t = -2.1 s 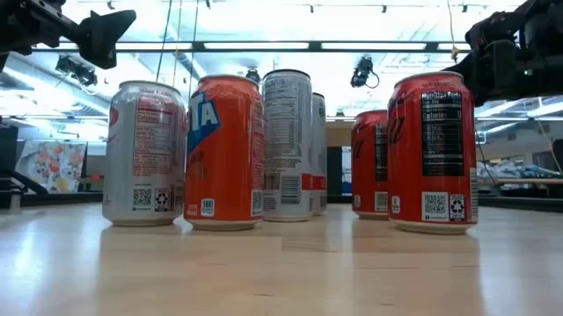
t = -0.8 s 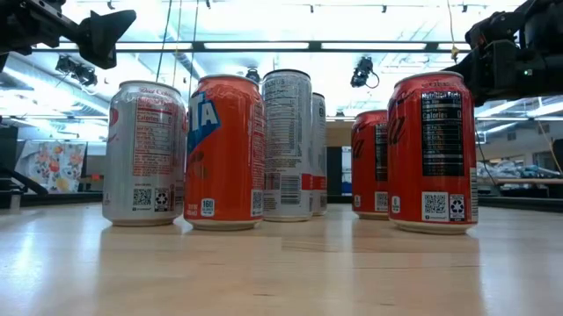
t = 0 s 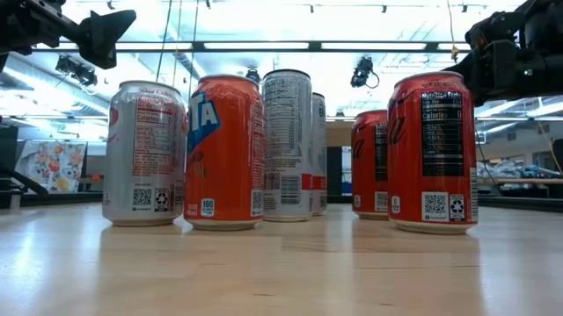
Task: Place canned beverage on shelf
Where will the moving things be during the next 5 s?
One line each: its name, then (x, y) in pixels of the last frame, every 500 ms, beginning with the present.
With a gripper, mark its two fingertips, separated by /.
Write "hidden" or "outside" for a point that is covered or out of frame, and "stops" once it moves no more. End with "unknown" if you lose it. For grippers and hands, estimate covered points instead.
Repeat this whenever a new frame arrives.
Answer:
robot's left gripper: (133, 12)/outside (129, 7)/outside (137, 8)/outside (149, 24)/outside (164, 17)/outside (186, 38)/outside (210, 71)/(203, 49) (235, 104)/(234, 89) (239, 136)/(237, 129) (227, 150)/(238, 142) (224, 137)/(228, 130)
robot's right gripper: (410, 84)/(403, 94) (410, 84)/(403, 94) (411, 62)/(402, 84) (424, 3)/(408, 44) (419, 12)/(406, 52) (389, 30)/(385, 63) (373, 39)/(377, 57) stops

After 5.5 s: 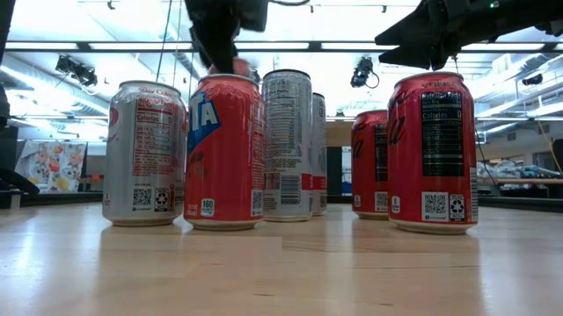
red soda can: (230, 97) (239, 59) (232, 80) (222, 93) (225, 95) (227, 97) (229, 98) (222, 99) hidden hidden hidden
robot's left gripper: (232, 94)/(232, 82) (243, 51)/(244, 36) (231, 77)/(230, 66) (227, 96)/(225, 86) (226, 102)/(225, 95) (238, 72)/(240, 66) (224, 79)/(226, 80) (214, 78)/(214, 83) (208, 78)/(209, 83) (218, 78)/(224, 83) (214, 79)/(222, 84)
robot's right gripper: (374, 43)/(378, 60) (373, 43)/(378, 61) (373, 43)/(378, 60) (373, 38)/(377, 57) (373, 37)/(377, 56) (373, 37)/(377, 56) (373, 36)/(376, 56) (373, 35)/(376, 55) (374, 33)/(377, 54) (375, 28)/(377, 50) (375, 25)/(377, 47)

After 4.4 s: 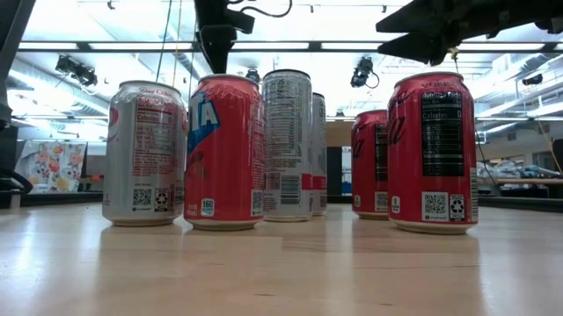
robot's left gripper: (218, 77)/(224, 82) (216, 78)/(223, 83) (216, 81)/(222, 85) (222, 61)/(227, 61) (214, 9)/outside (201, 31)/outside (162, 89)/(173, 60) (154, 101)/(167, 78) (154, 116)/(165, 97) (157, 127)/(159, 118) (163, 121)/(153, 114)
robot's right gripper: (374, 29)/(377, 51) (375, 26)/(377, 48) (375, 24)/(377, 47) (375, 24)/(377, 46) (380, 21)/(381, 41) (372, 7)/(374, 25) (362, 11)/(364, 25) (361, 6)/(363, 22) (361, 3)/(363, 20) outside/(362, 17) outside/(362, 16)

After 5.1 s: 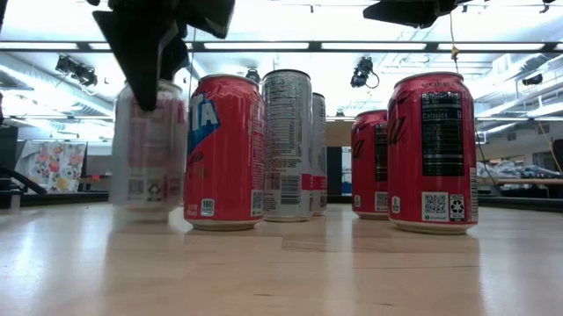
silver Diet Coke can: (149, 147) (193, 98) (235, 60) (255, 84) (254, 87) stops
robot's left gripper: (166, 118)/(156, 111) (193, 71)/(184, 55) (237, 52)/(237, 41) (253, 79)/(255, 69) (255, 83)/(258, 74) (259, 64)/(261, 62) (234, 6)/outside (212, 27)/(221, 20) (213, 72)/(225, 85) (222, 77)/(238, 86) (223, 75)/(239, 84)
robot's right gripper: outside/(362, 16) (359, 2)/(361, 20) (356, 9)/(358, 25) (355, 23)/(358, 35) (355, 20)/(357, 33) (355, 21)/(357, 34) (352, 27)/(355, 40) (309, 36)/(319, 43) (284, 58)/(297, 65) (276, 87)/(288, 90) (272, 85)/(282, 88)

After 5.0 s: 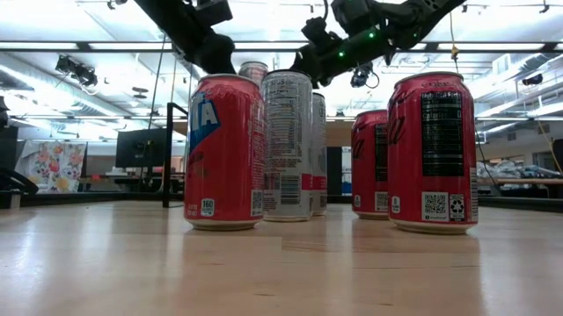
robot's left gripper: (223, 74)/(240, 83) (223, 70)/(240, 79) (220, 67)/(237, 78) (219, 67)/(237, 78) (218, 66)/(236, 78) (215, 67)/(232, 81) (216, 68)/(233, 82) (216, 67)/(235, 80) (215, 69)/(233, 82) (211, 72)/(229, 86) (207, 68)/(224, 85)
robot's right gripper: (272, 84)/(281, 88) (265, 77)/(274, 81) (277, 90)/(288, 91) (270, 76)/(281, 79) (263, 72)/(272, 77) (269, 78)/(275, 89) (262, 85)/(266, 96) (258, 93)/(266, 102) (256, 94)/(264, 101) (255, 87)/(263, 94) (259, 94)/(270, 97)

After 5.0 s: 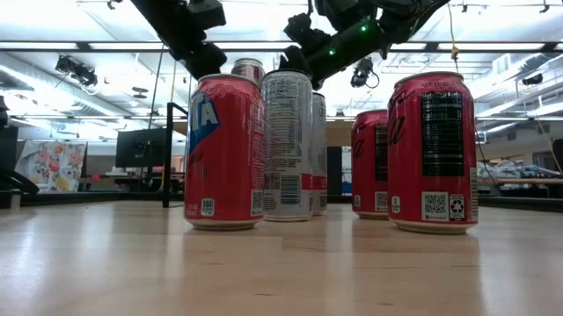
silver Diet Coke can: (247, 87) (247, 87) (247, 87) (248, 91) (249, 95) (250, 98) stops
robot's left gripper: (207, 68)/(224, 85) (210, 82)/(222, 91) (209, 74)/(223, 81) (193, 59)/(207, 62) (193, 59)/(208, 61) (193, 61)/(209, 61) (194, 61)/(209, 60) (198, 64)/(206, 43) (201, 52)/(204, 19) (198, 54)/(200, 23) (198, 54)/(200, 23)
robot's right gripper: (259, 94)/(270, 97) (260, 68)/(266, 78) (234, 52)/(241, 65) (227, 76)/(238, 84) (237, 88)/(247, 93) (241, 92)/(252, 97) (241, 93)/(253, 97) (265, 60)/(273, 67) (293, 63)/(286, 72) (304, 98)/(294, 105) (305, 108)/(298, 114)

